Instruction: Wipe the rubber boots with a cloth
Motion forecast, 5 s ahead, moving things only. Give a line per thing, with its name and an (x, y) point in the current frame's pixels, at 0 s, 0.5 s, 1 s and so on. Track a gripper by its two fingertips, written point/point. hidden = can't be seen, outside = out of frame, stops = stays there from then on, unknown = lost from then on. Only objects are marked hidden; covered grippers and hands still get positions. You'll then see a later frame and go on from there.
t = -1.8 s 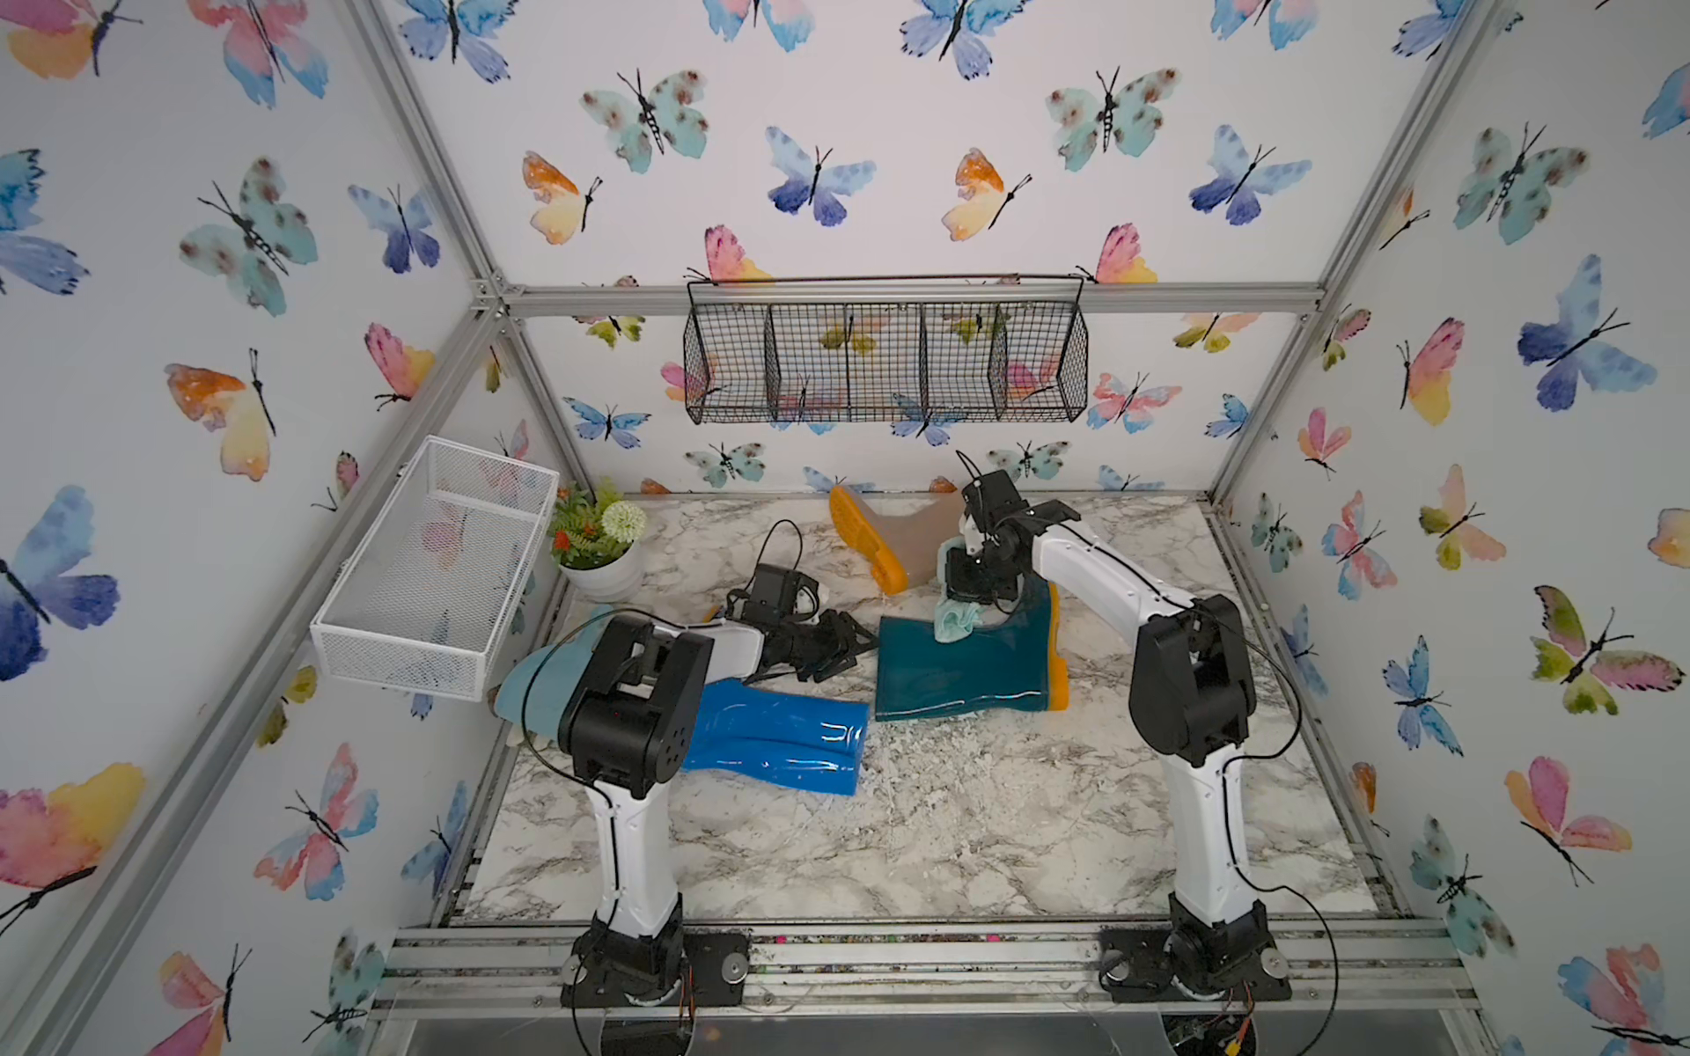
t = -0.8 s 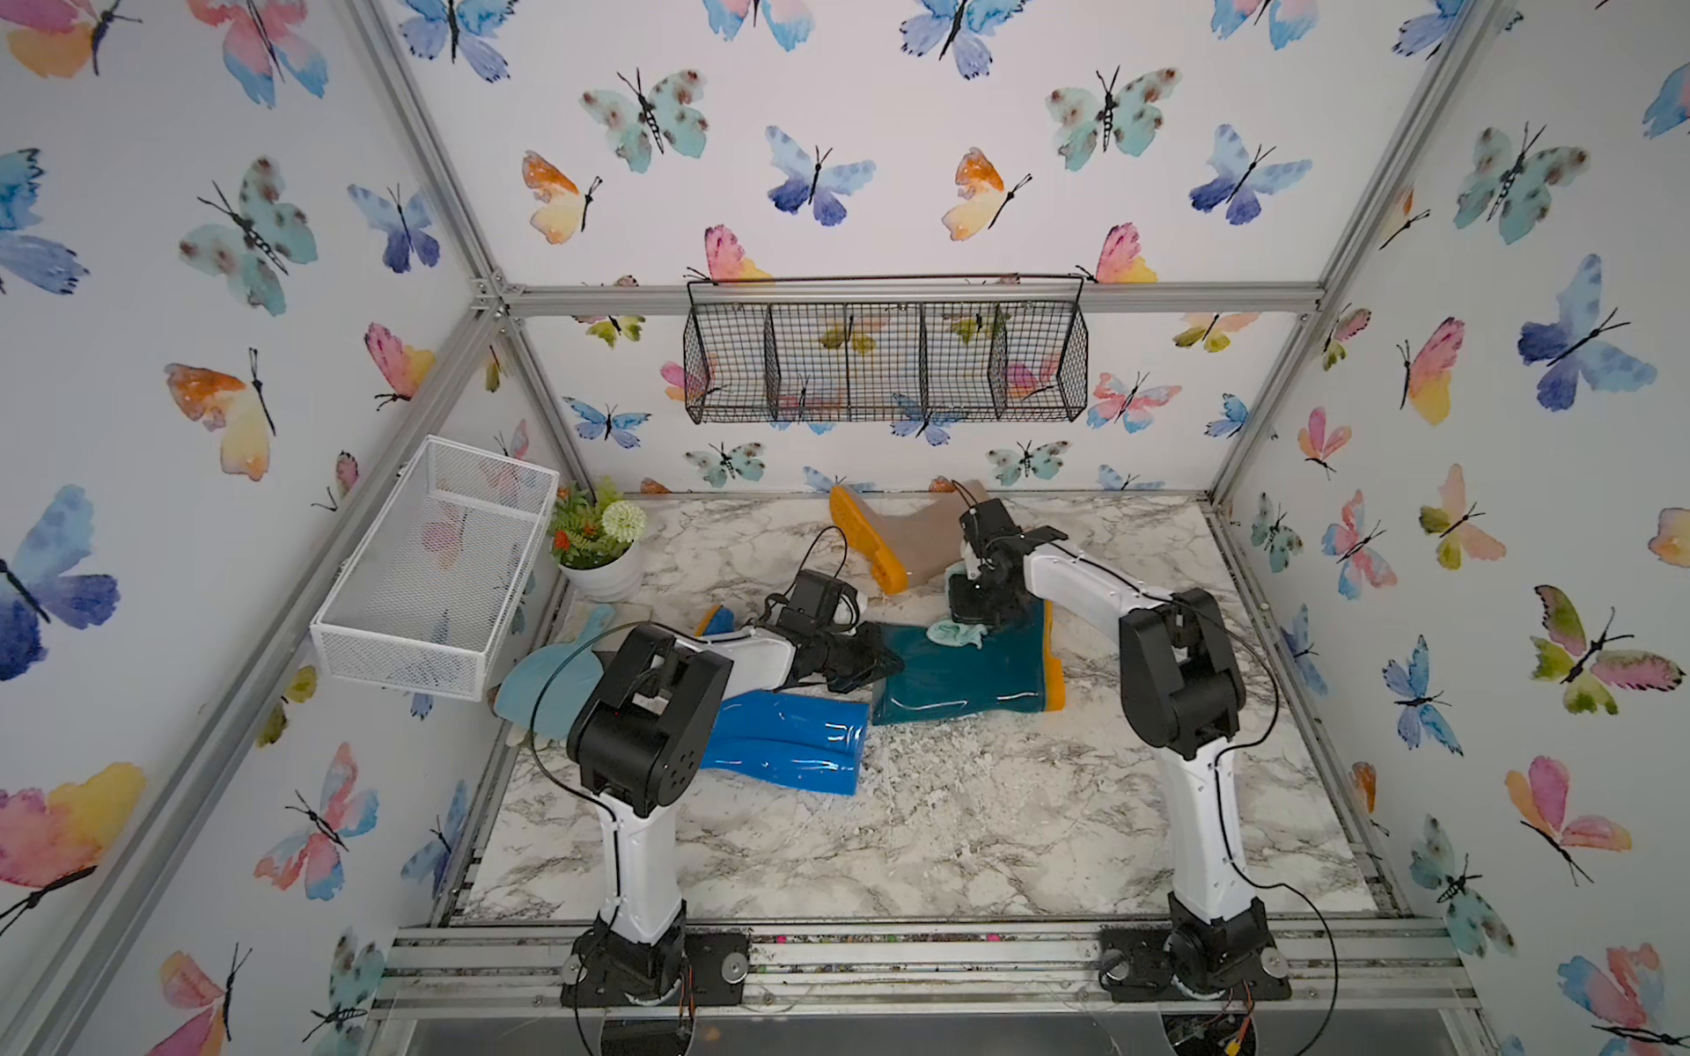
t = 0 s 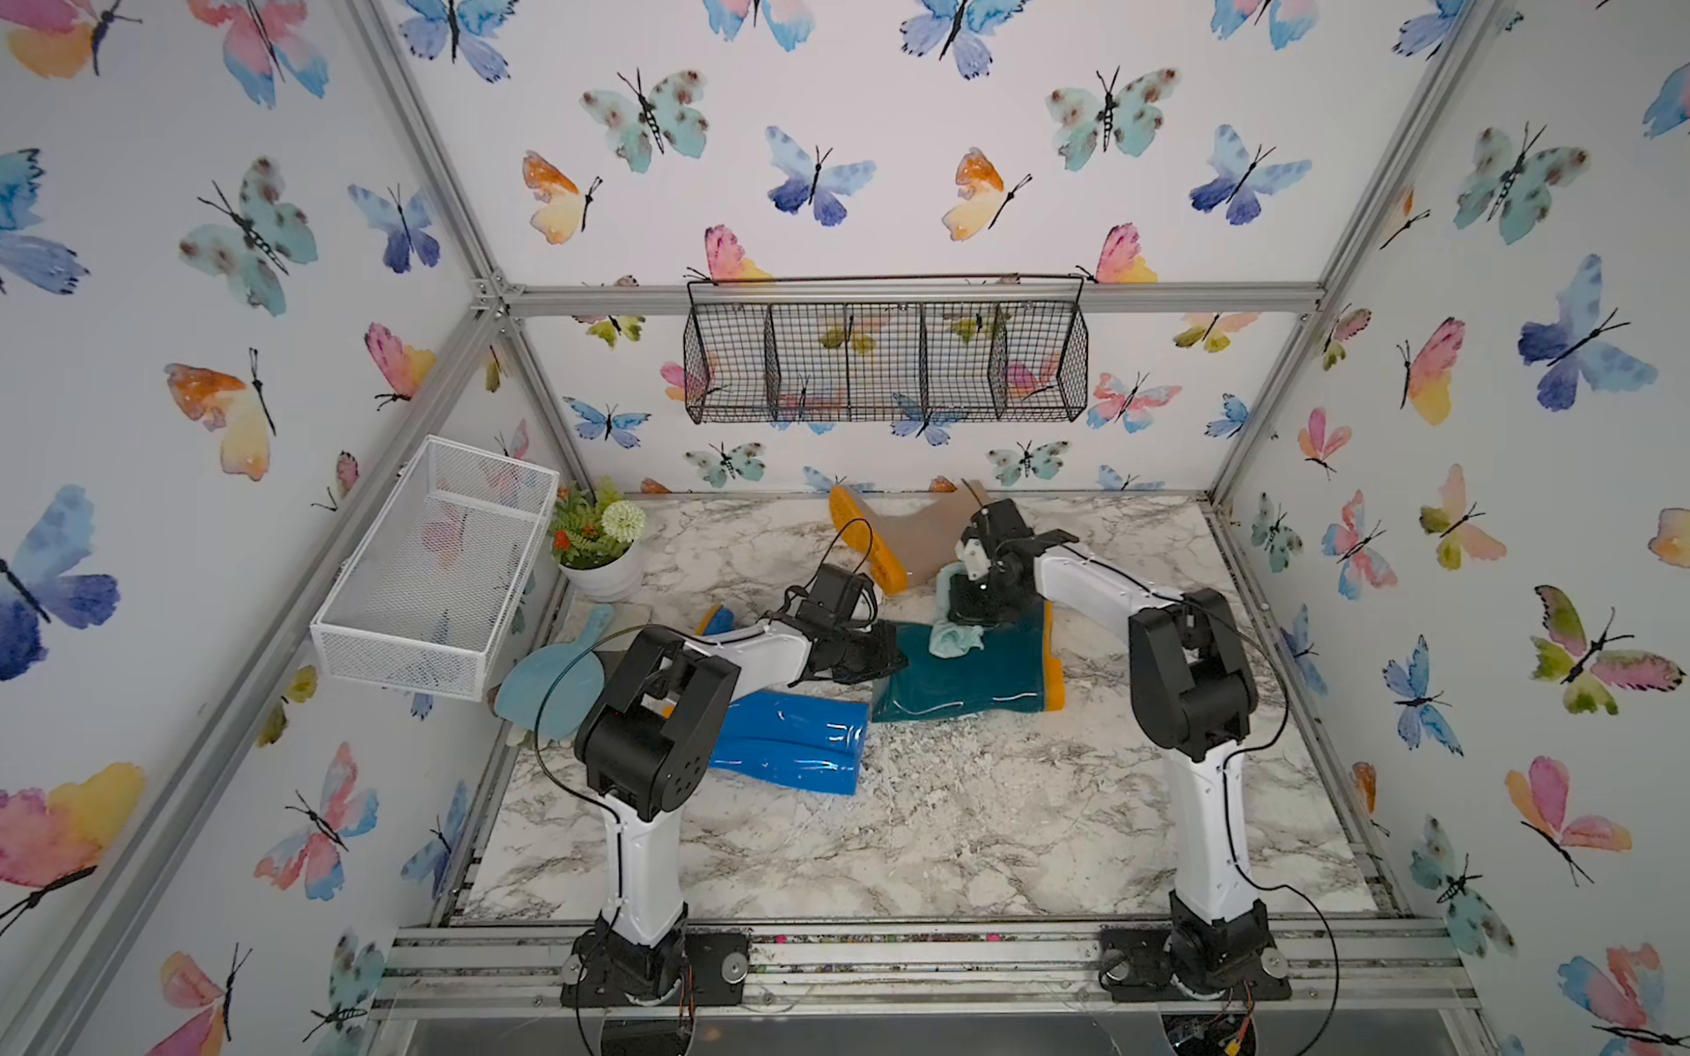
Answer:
light green cloth: (956, 615) (977, 626) (974, 624) (971, 622) (964, 622) (939, 629) (971, 629) (1001, 641) (955, 663) (989, 667) (1005, 685)
robot's left gripper: (900, 660)/(902, 659) (876, 672)/(891, 665) (888, 682)/(901, 674) (901, 689)/(916, 681) (921, 688)/(923, 687) (916, 689)/(918, 688) (916, 691)/(917, 690) stops
robot's right gripper: (953, 618)/(957, 618) (968, 618)/(973, 618) (894, 614)/(898, 614) (975, 616)/(979, 616) (945, 616)/(950, 615) (982, 622)/(987, 621) (922, 643)/(927, 642) (968, 634)/(972, 634) (1015, 646)/(1020, 646) (985, 675)/(990, 675) (940, 686)/(945, 686)

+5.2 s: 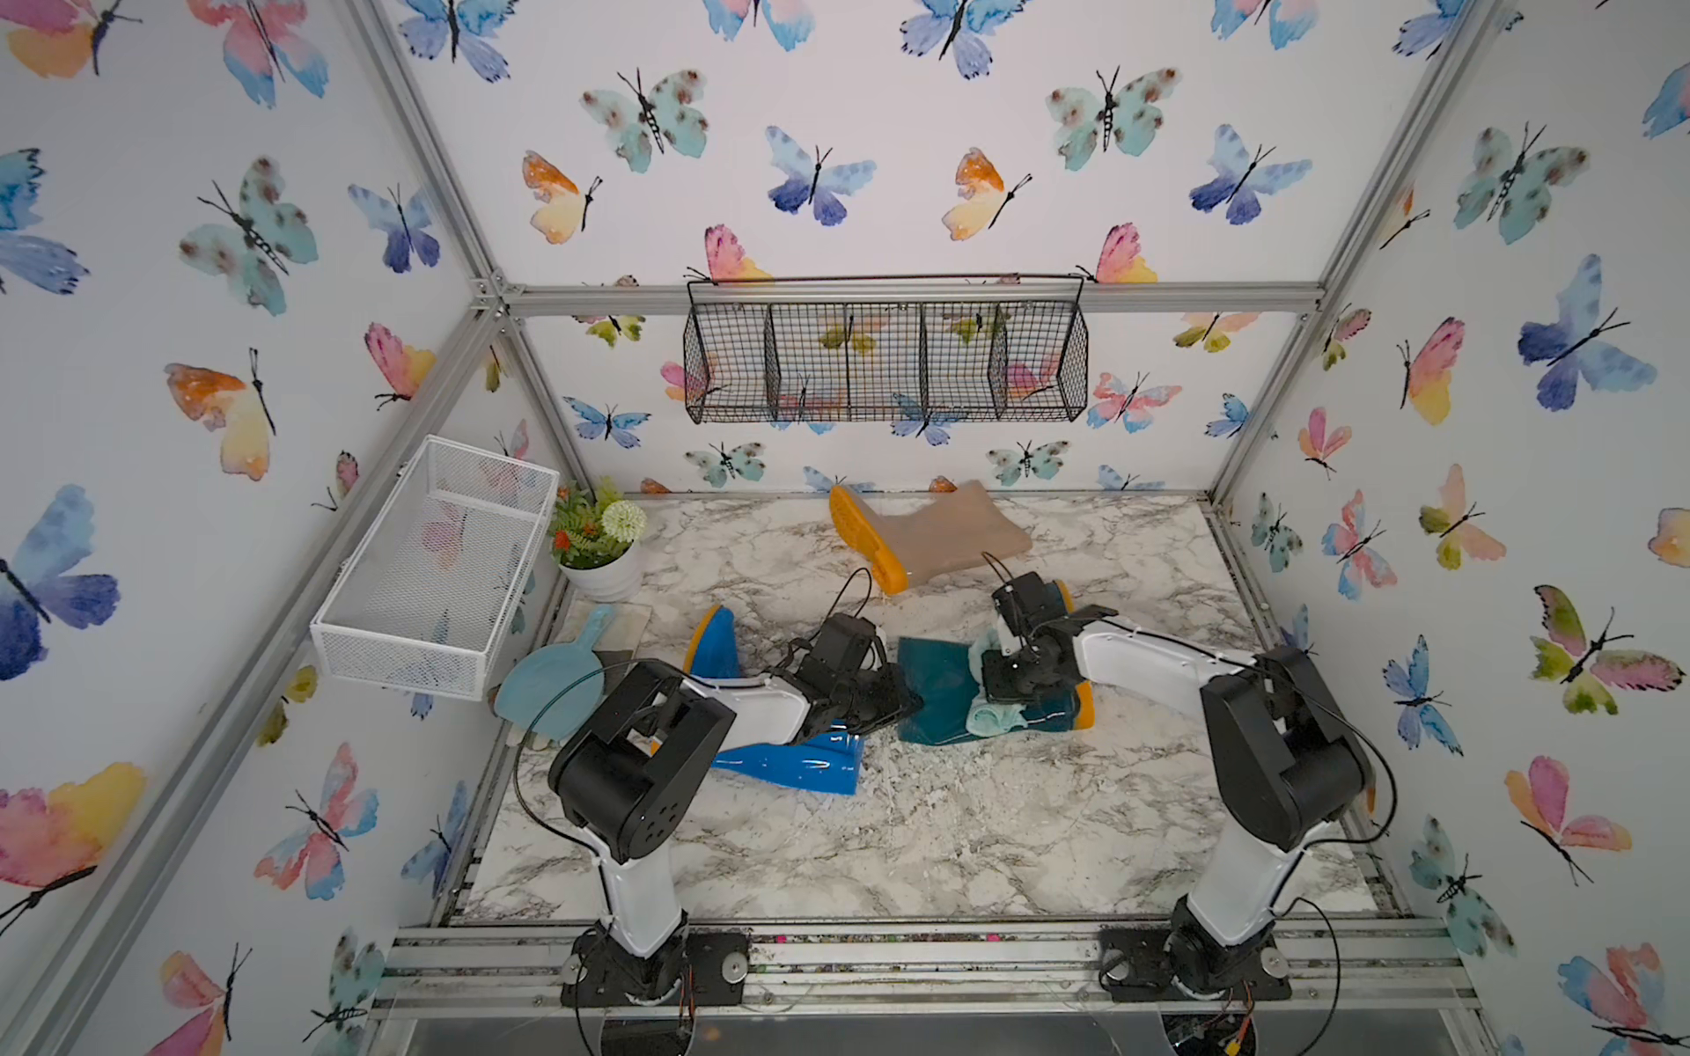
light green cloth: (993, 697) (943, 702) (1043, 692) (971, 712) (993, 708) (997, 703) (979, 702) (948, 693) (948, 684) (1000, 674) (953, 661)
robot's left gripper: (916, 702)/(918, 701) (914, 708)/(916, 707) (922, 699)/(924, 698) (921, 695)/(923, 693) (929, 681)/(931, 680) (919, 664)/(920, 662) (916, 663)/(917, 662) (910, 700)/(912, 699) stops
robot's right gripper: (994, 692)/(1000, 692) (943, 699)/(948, 698) (1034, 689)/(1039, 690) (1003, 708)/(1008, 708) (934, 711)/(939, 708) (1048, 694)/(1054, 694) (937, 694)/(942, 691) (1019, 682)/(1024, 683) (975, 686)/(980, 687) (945, 672)/(950, 672) (995, 641)/(1000, 642)

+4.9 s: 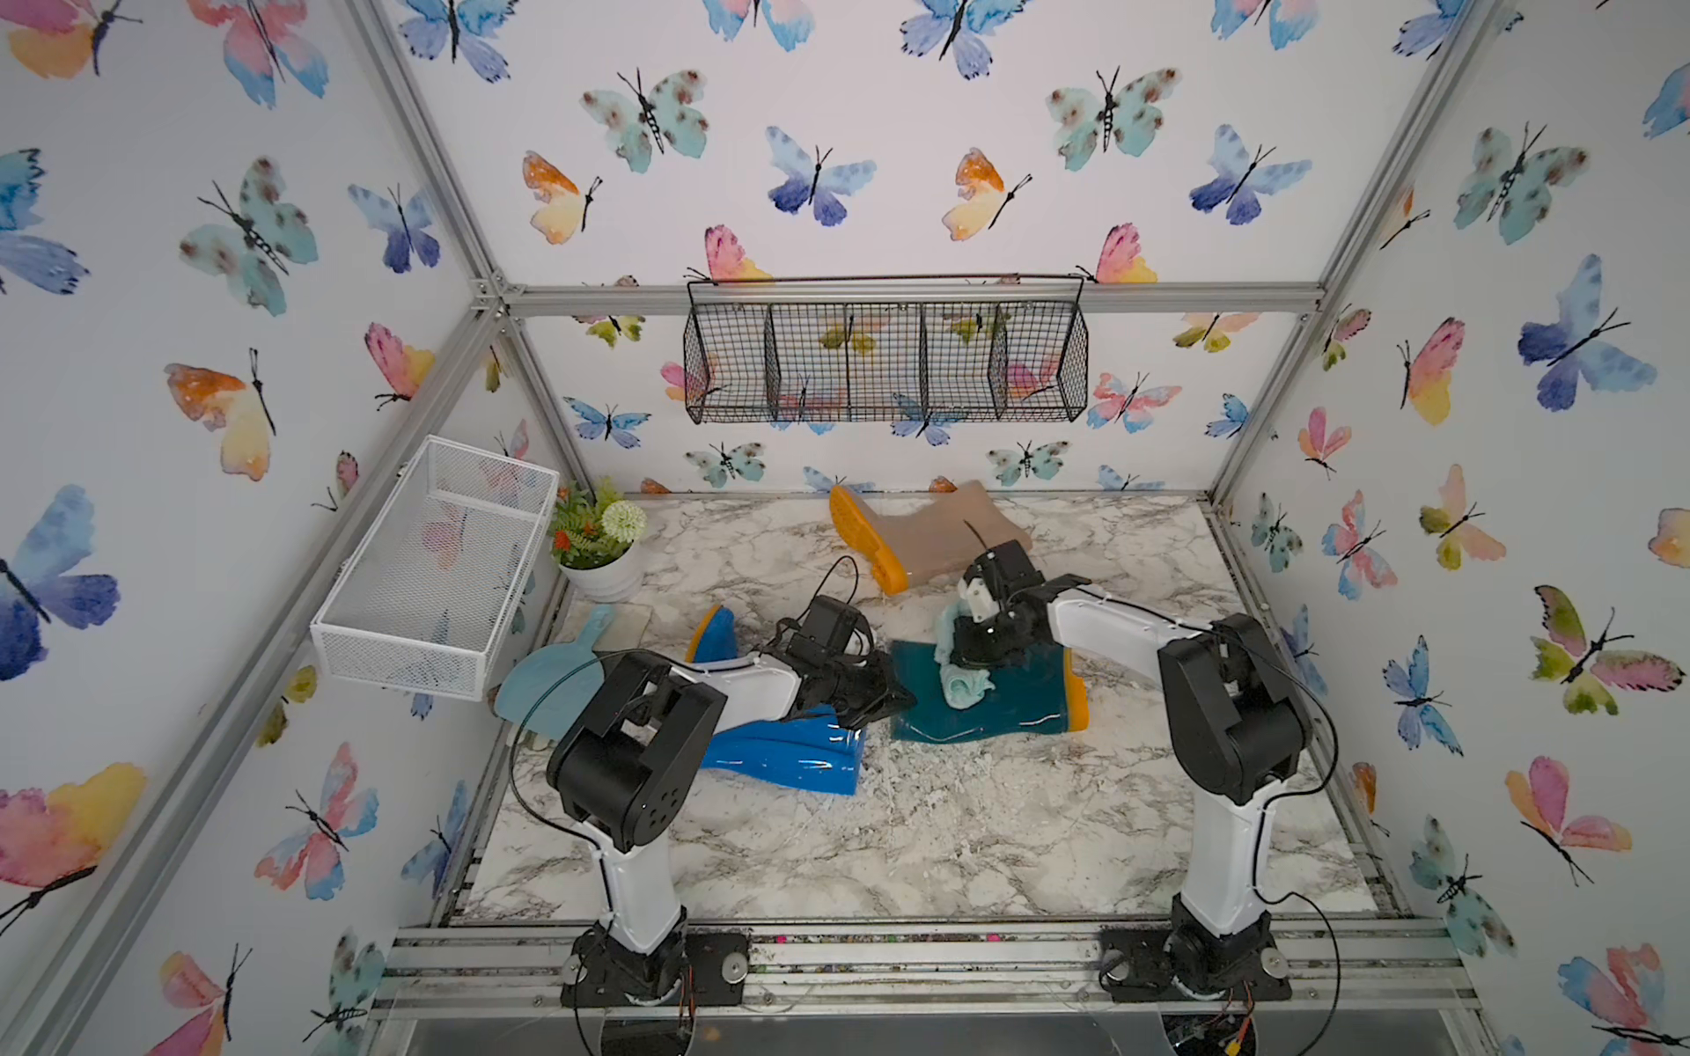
teal rubber boot: (1001, 678) (1003, 681) (1011, 681) (1011, 721) (1017, 710) (1007, 710) (1001, 708) (998, 729) (1004, 718) (1001, 736) (1011, 695)
light green cloth: (961, 660) (952, 651) (1027, 591) (1048, 663) (1043, 649) (1020, 702) (1043, 702) (1064, 692) (1077, 692) (1075, 722) (1115, 638)
robot's left gripper: (912, 702)/(913, 701) (908, 709)/(910, 708) (920, 711)/(922, 710) (913, 731)/(915, 730) (922, 707)/(924, 706) (913, 695)/(915, 693) (902, 693)/(904, 692) (896, 703)/(898, 702) (907, 689)/(909, 688) (908, 706)/(909, 705) (926, 640)/(928, 639)
robot's right gripper: (955, 659)/(959, 659) (912, 688)/(917, 686) (1024, 579)/(1029, 579) (1041, 654)/(1046, 654) (1042, 634)/(1047, 633) (1049, 680)/(1055, 680) (1043, 692)/(1048, 692) (1058, 688)/(1064, 688) (1078, 694)/(1083, 695) (1075, 731)/(1081, 732) (1112, 598)/(1118, 599)

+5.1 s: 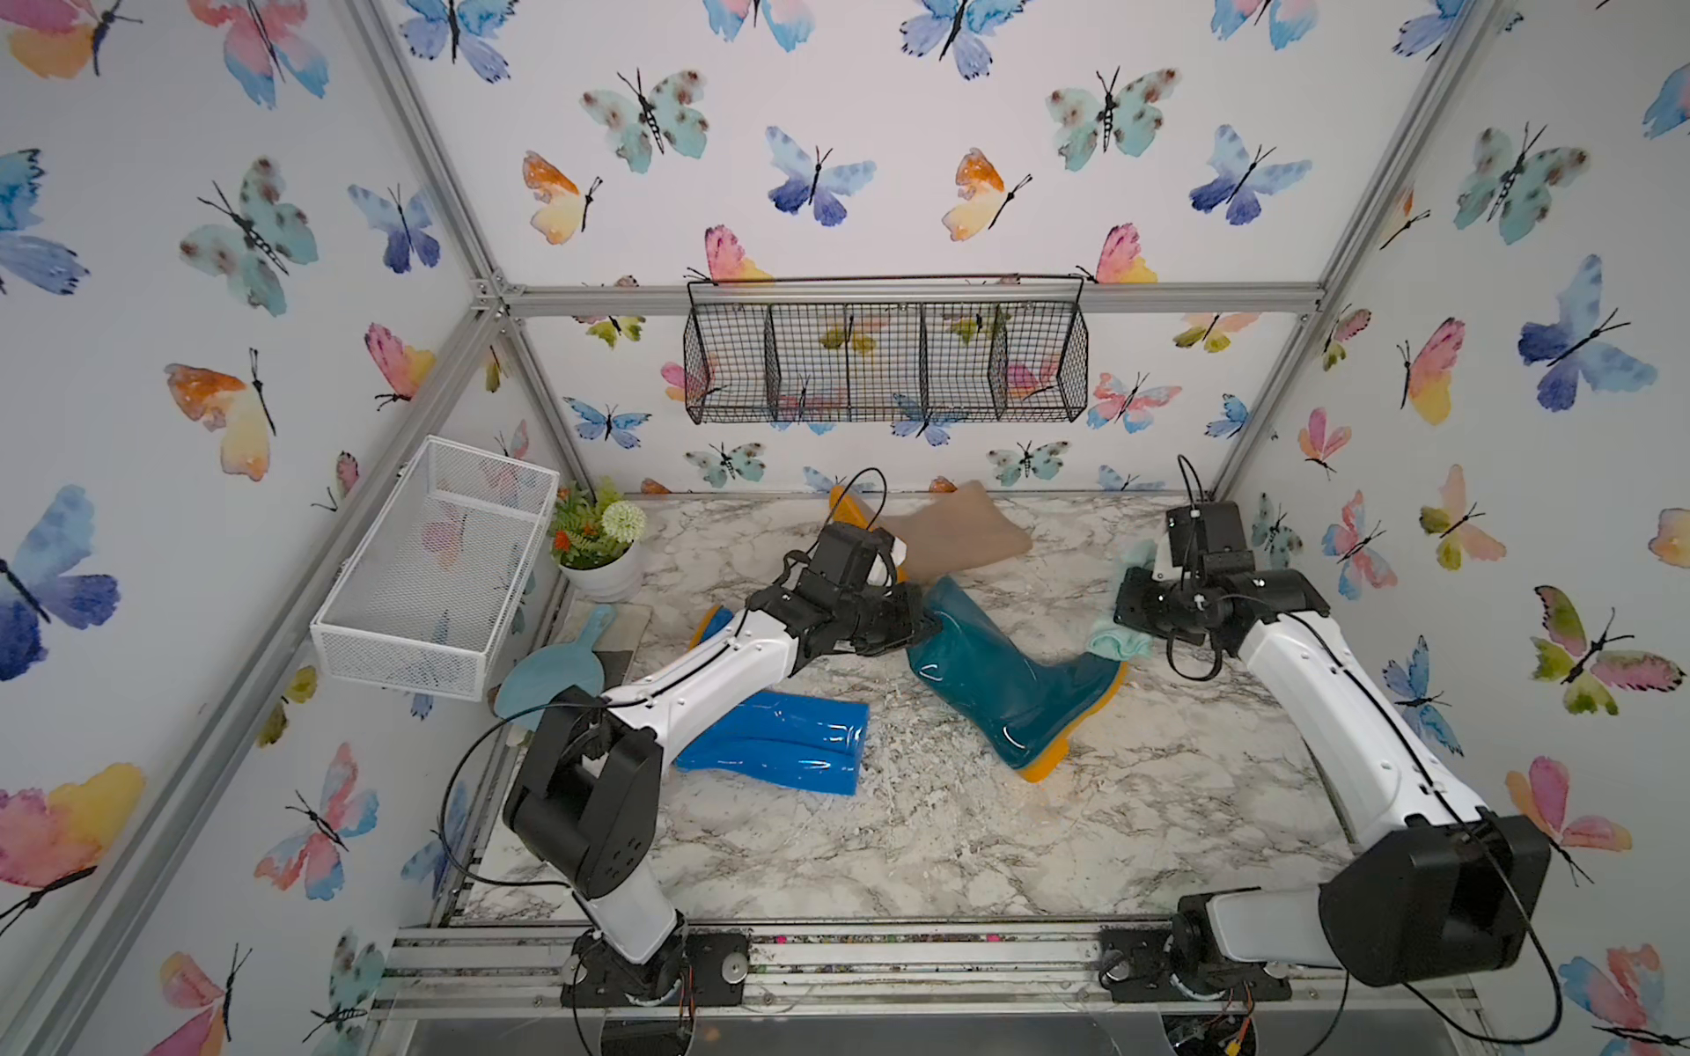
teal rubber boot: (1014, 684) (927, 632) (816, 523) (737, 518) (733, 532) (737, 530) stops
blue rubber boot: (750, 718) (750, 718) (750, 718) (750, 718) (750, 718) (750, 718) (750, 718) (750, 718) (750, 720) (805, 733) (858, 747)
light green cloth: (1125, 615) (1110, 660) (1075, 665) (1038, 654) (1025, 653) (1025, 656) (1021, 659) (1026, 652) stops
robot's left gripper: (935, 623)/(938, 622) (968, 558)/(970, 558) (786, 448)/(788, 447) (727, 456)/(728, 454) (737, 479)/(739, 478) (730, 479)/(750, 467) (717, 436)/(740, 425) (653, 557)/(690, 536) (676, 699)/(712, 674) (712, 699)/(732, 683) (817, 727)/(836, 708)
robot's right gripper: (1126, 607)/(1131, 609) (1110, 659)/(1116, 661) (1070, 665)/(1075, 666) (1019, 645)/(1031, 647) (1007, 645)/(1047, 649) (1010, 611)/(1051, 615) (982, 619)/(1023, 622) (882, 681)/(918, 674) (831, 738)/(862, 730) (950, 611)/(1005, 608) (997, 633)/(1053, 647)

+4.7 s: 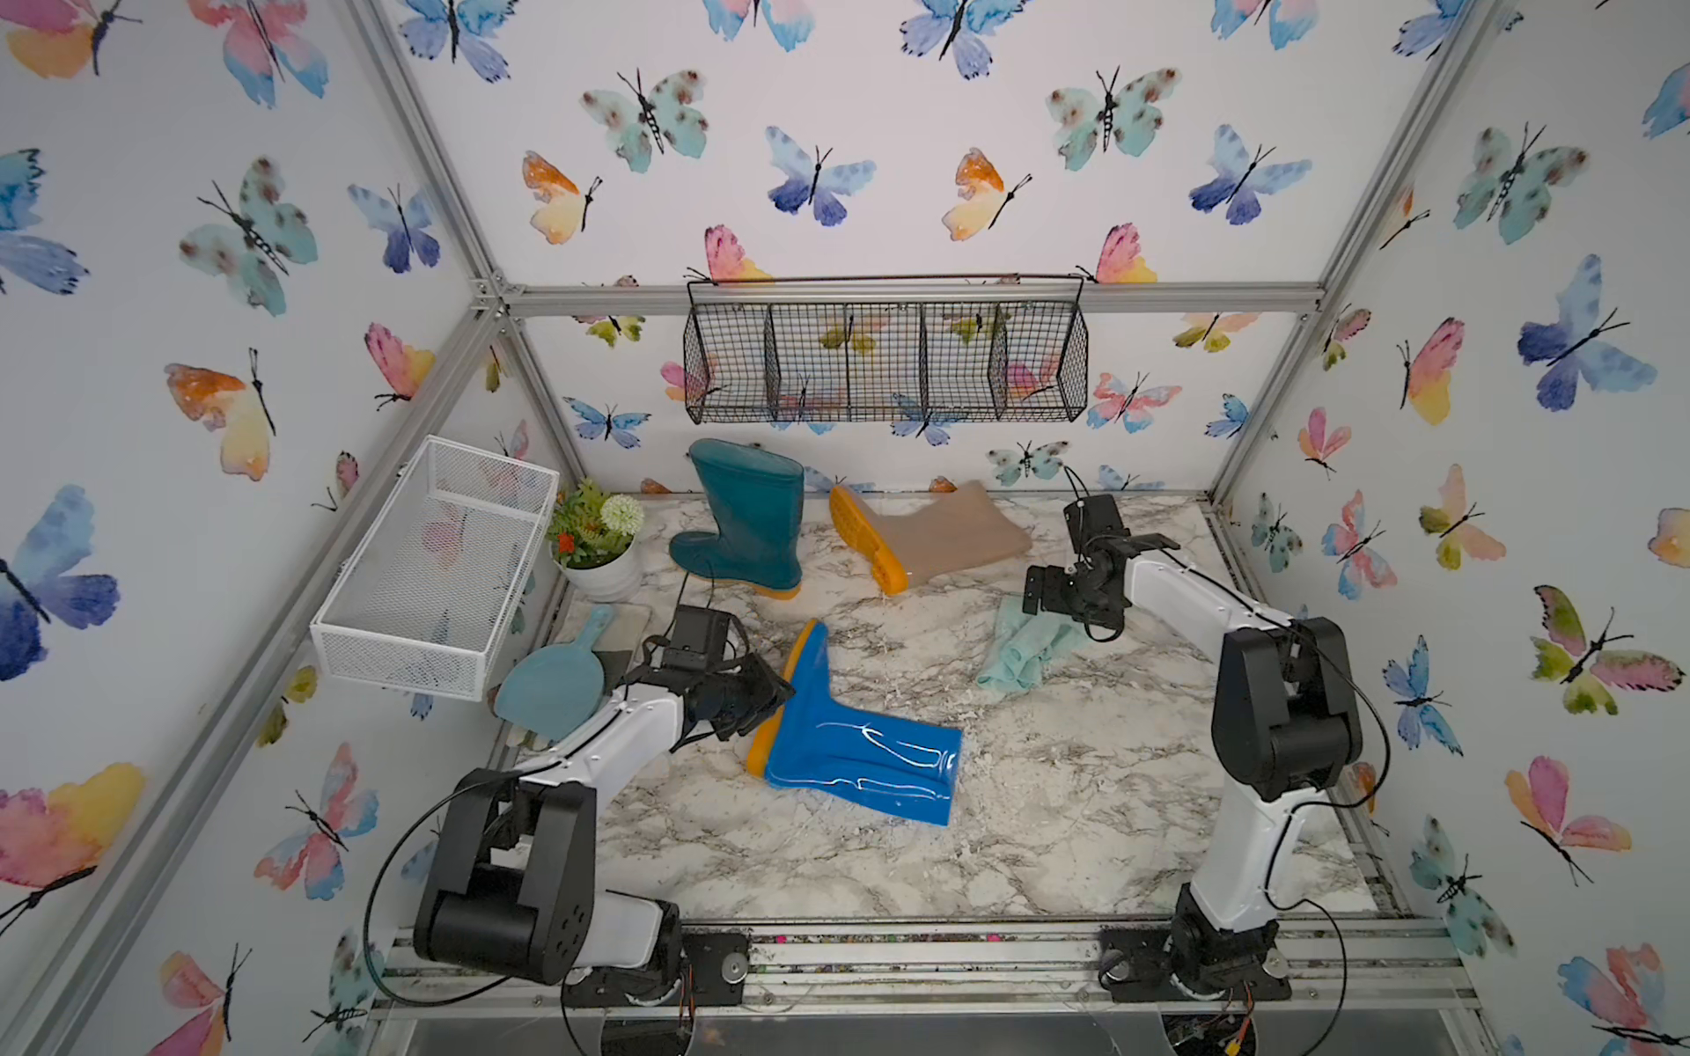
blue rubber boot: (842, 742) (869, 751) (895, 760) (913, 724) (910, 721) (911, 727) stops
light green cloth: (1030, 644) (1026, 639) (1022, 634) (971, 660) (909, 717) (902, 734) (926, 717) (929, 703) (954, 695) (921, 706) (901, 708)
robot's left gripper: (774, 708)/(792, 691) (813, 727)/(840, 704) (808, 741)/(841, 727) (831, 725)/(852, 709) (828, 742)/(853, 725) (837, 754)/(862, 739) (841, 749)/(857, 741) (845, 743)/(860, 737) stops
robot's right gripper: (1021, 604)/(1080, 615) (1000, 640)/(1045, 650) (1030, 624)/(1033, 624) (988, 633)/(991, 632) (866, 744)/(908, 728) (924, 731)/(930, 730) (885, 718)/(890, 717) (919, 699)/(924, 699) (964, 696)/(969, 697) (866, 712)/(871, 711) (934, 701)/(940, 701)

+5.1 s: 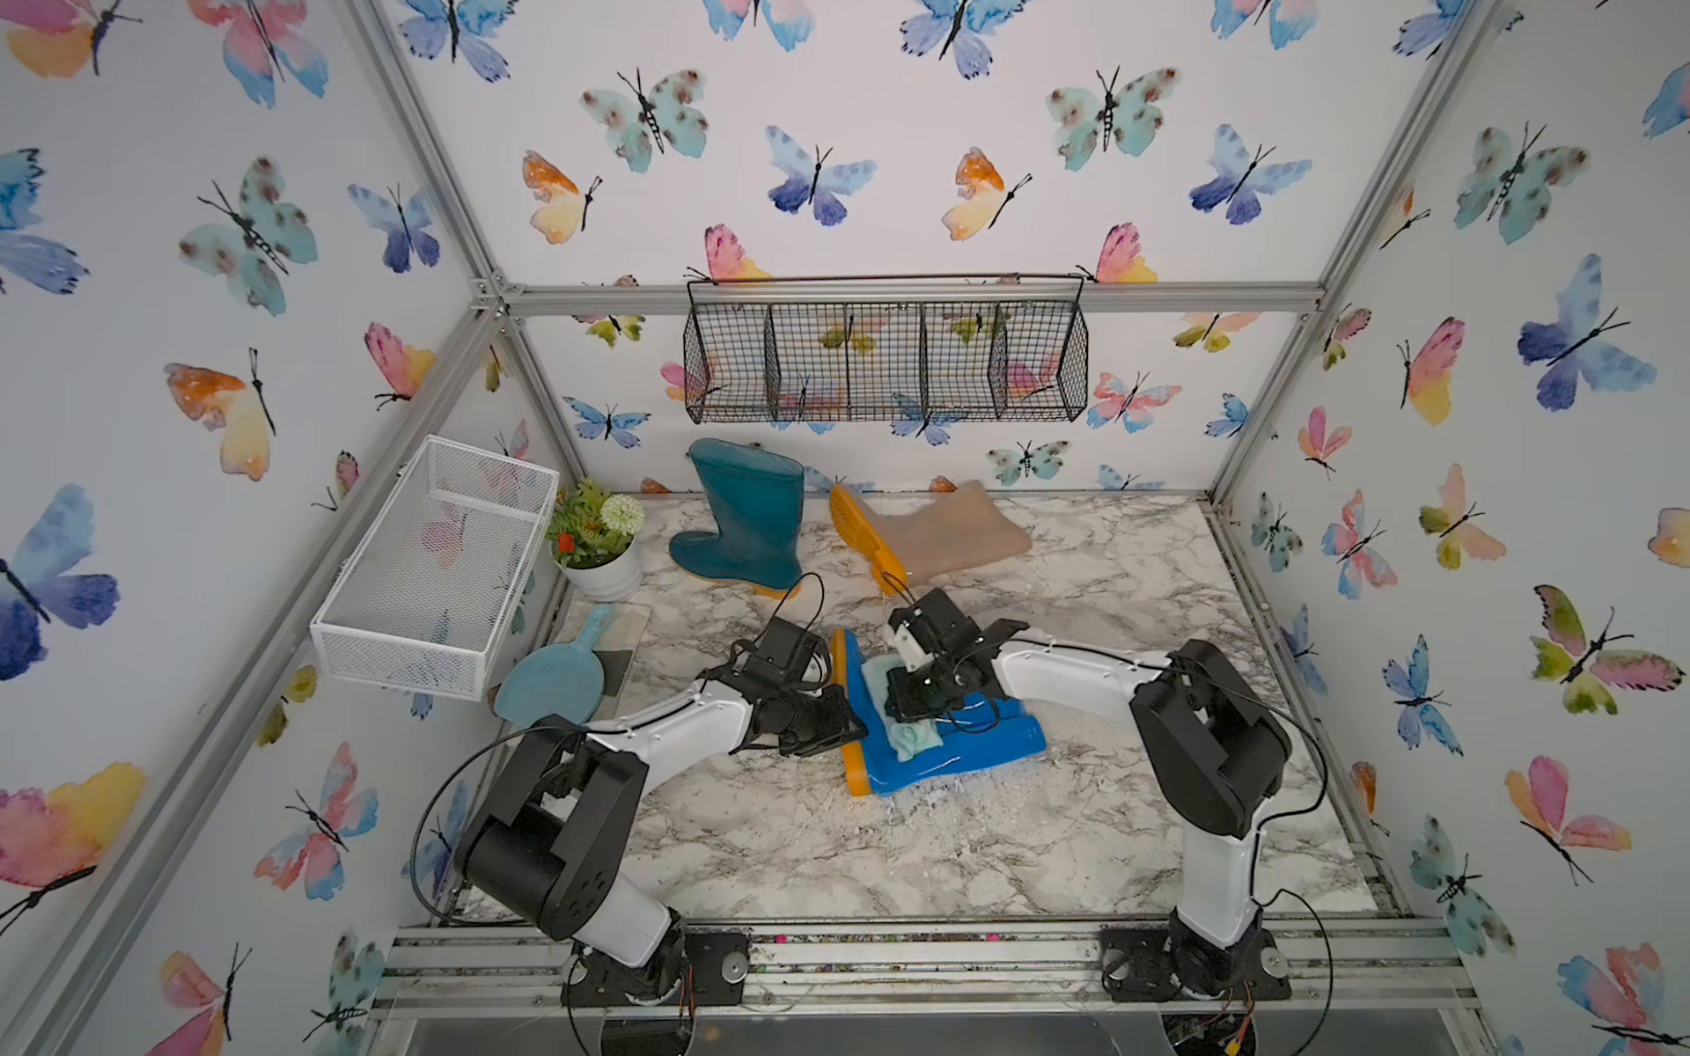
light green cloth: (900, 708) (895, 714) (894, 719) (897, 723) (898, 728) (904, 734) (904, 741) (964, 727) (980, 727) (943, 761) (953, 759)
robot's right gripper: (886, 712)/(891, 711) (972, 703)/(977, 703) (936, 707)/(941, 707) (870, 728)/(875, 727) (945, 720)/(951, 720) (973, 730)/(978, 731) (889, 745)/(894, 744) (903, 728)/(909, 727) (989, 711)/(994, 712) (927, 758)/(932, 758) (912, 762)/(917, 761)

